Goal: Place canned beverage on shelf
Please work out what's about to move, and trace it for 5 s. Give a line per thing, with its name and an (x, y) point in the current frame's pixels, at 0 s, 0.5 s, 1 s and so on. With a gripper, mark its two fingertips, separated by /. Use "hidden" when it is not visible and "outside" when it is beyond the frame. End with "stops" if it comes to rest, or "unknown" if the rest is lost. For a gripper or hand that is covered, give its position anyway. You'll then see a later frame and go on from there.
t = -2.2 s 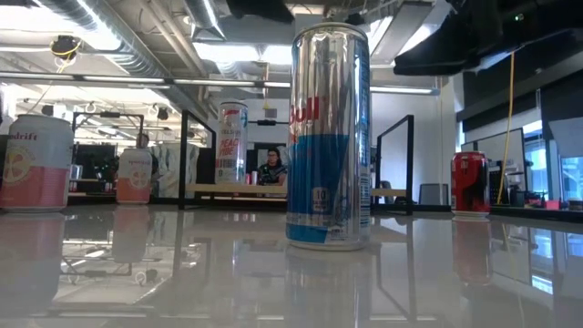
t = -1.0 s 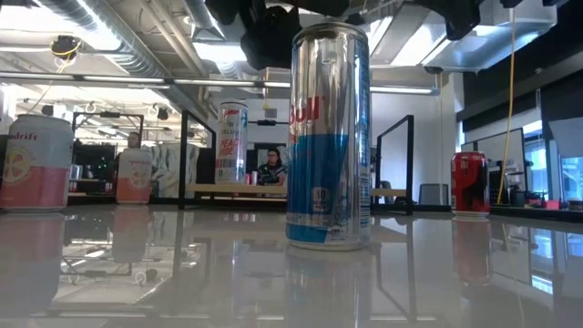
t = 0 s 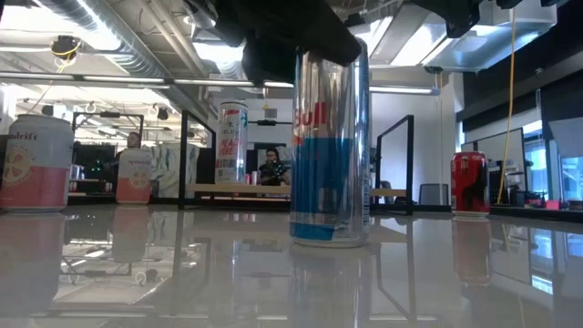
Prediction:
blue and silver Red Bull can: (330, 139) (318, 153) (313, 162) (321, 159) (320, 160) (320, 161) (320, 161) (320, 161) stops
robot's left gripper: (342, 87)/(353, 60) (314, 112)/(338, 98) (307, 126)/(334, 115) (323, 105)/(353, 88) (299, 95)/(325, 84) (237, 83)/(253, 72) (256, 143)/(278, 136) (278, 148)/(296, 138) (278, 151)/(292, 139) (272, 151)/(293, 146) (295, 154)/(311, 143)
robot's right gripper: outside outside outside outside outside (405, 28)/(382, 59) (352, 100)/(340, 117) (332, 150)/(324, 155) (345, 158)/(339, 158) (353, 132)/(340, 143) (348, 152)/(340, 154)

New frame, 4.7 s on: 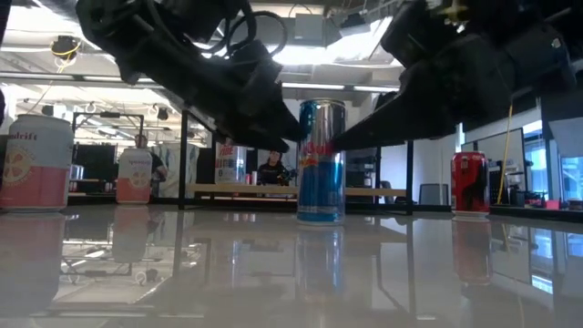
robot's left gripper: (290, 150)/(308, 141) (295, 153)/(311, 142) (295, 153)/(307, 140) (292, 130)/(302, 108) (293, 175)/(309, 165) (287, 176)/(306, 171) (280, 179)/(297, 175) (298, 70)/(304, 36) (319, 81)/(330, 52) (330, 105)/(340, 82) (330, 119)/(341, 100)
robot's right gripper: (345, 141)/(335, 147) (352, 154)/(344, 154) (374, 179)/(367, 174) (365, 167)/(360, 165) (349, 153)/(362, 148) (344, 165)/(355, 161) (360, 178)/(365, 176) (369, 188)/(372, 184) (403, 86)/(405, 92) (405, 50)/(413, 60) (405, 50)/(412, 61)

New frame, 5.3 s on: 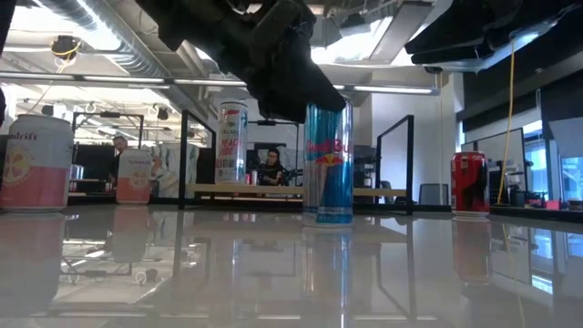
blue and silver Red Bull can: (328, 160) (317, 131) (305, 101) (291, 117) (285, 124) (314, 105) (318, 148) (310, 163) stops
robot's left gripper: (333, 125)/(344, 108) (324, 112)/(330, 99) (319, 42)/(328, 34) (294, 95)/(303, 91) (289, 103)/(297, 99) (320, 80)/(322, 69) (324, 112)/(328, 102) (315, 130)/(319, 119) (316, 111)/(319, 92) (281, 105)/(281, 89) (270, 131)/(271, 120)
robot's right gripper: (405, 50)/(412, 61) (402, 38)/(409, 50) (399, 27)/(413, 35) (403, 49)/(422, 48) (388, 71)/(406, 69) (355, 54)/(360, 61) (350, 101)/(351, 109) (338, 117)/(335, 127) (335, 110)/(333, 122) (327, 94)/(327, 110) (299, 114)/(301, 134)

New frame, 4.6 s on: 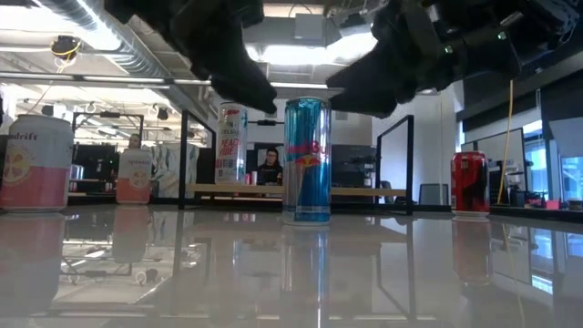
blue and silver Red Bull can: (307, 161) (307, 161) (308, 150) (294, 97) (284, 123) (269, 145) (268, 154) stops
robot's left gripper: (276, 112)/(276, 99) (267, 135)/(267, 125) (251, 118)/(243, 103) (202, 145)/(177, 127) (195, 149)/(170, 132) (199, 144)/(175, 126) (199, 143)/(176, 125) (200, 143)/(176, 125) (200, 143)/(178, 125) (200, 143)/(179, 125) (226, 85)/(209, 64)
robot's right gripper: (325, 86)/(324, 108) (294, 114)/(296, 133) (292, 96)/(294, 106) (278, 64)/(285, 68) (273, 94)/(280, 98) (258, 116)/(266, 120) (257, 126)/(266, 129) (258, 129)/(267, 131) (257, 127)/(269, 130) (275, 85)/(287, 90) (288, 45)/(288, 64)

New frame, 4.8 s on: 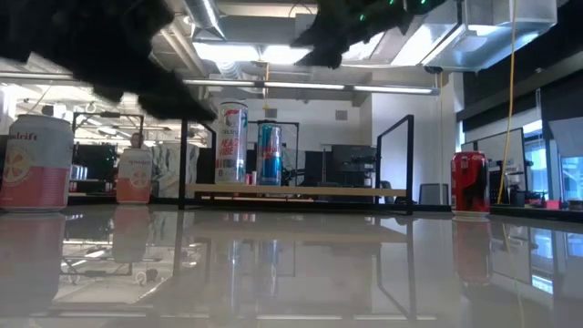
blue and silver Red Bull can: hidden hidden hidden hidden hidden hidden hidden hidden (149, 110) (214, 126) (224, 149)
robot's left gripper: (216, 118)/(193, 97) (173, 52)/(154, 21) outside outside outside outside outside outside (124, 80)/(115, 63) (224, 103)/(220, 90) (232, 122)/(228, 109)
robot's right gripper: (290, 47)/(293, 65) (286, 47)/(281, 68) outside/(263, 11) outside/(258, 23) outside/(258, 17) outside/(258, 17) outside/(258, 18) outside/(291, 20) (367, 34)/(342, 61) (376, 52)/(349, 79) (380, 52)/(351, 81)

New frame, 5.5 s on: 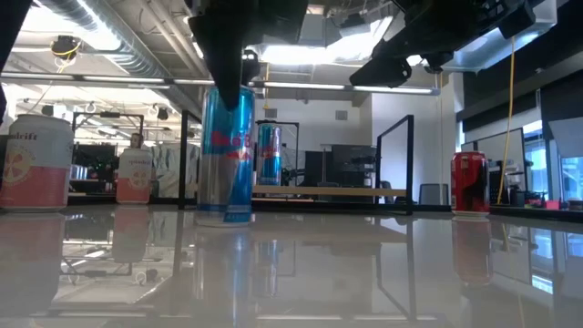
blue and silver Red Bull can: (226, 156) (226, 156) (226, 156) (226, 156) (226, 156) (228, 156) (234, 157) (261, 122) (284, 113) (283, 124) (272, 147)
robot's left gripper: (238, 120)/(232, 107) (219, 44)/(208, 23) (128, 51)/(105, 19) (150, 115)/(133, 90) (182, 132)/(178, 112) (184, 133)/(181, 115) (185, 132)/(181, 113) (169, 129)/(157, 102) (159, 127)/(140, 95) (164, 125)/(151, 96) (165, 125)/(152, 97)
robot's right gripper: (381, 53)/(352, 82) (379, 50)/(352, 82) (330, 45)/(313, 79) (283, 61)/(279, 90) (250, 81)/(257, 104) (218, 91)/(230, 111) (206, 110)/(216, 119) (241, 73)/(249, 80) (268, 80)/(277, 84) (270, 93)/(279, 99) (260, 114)/(271, 120)

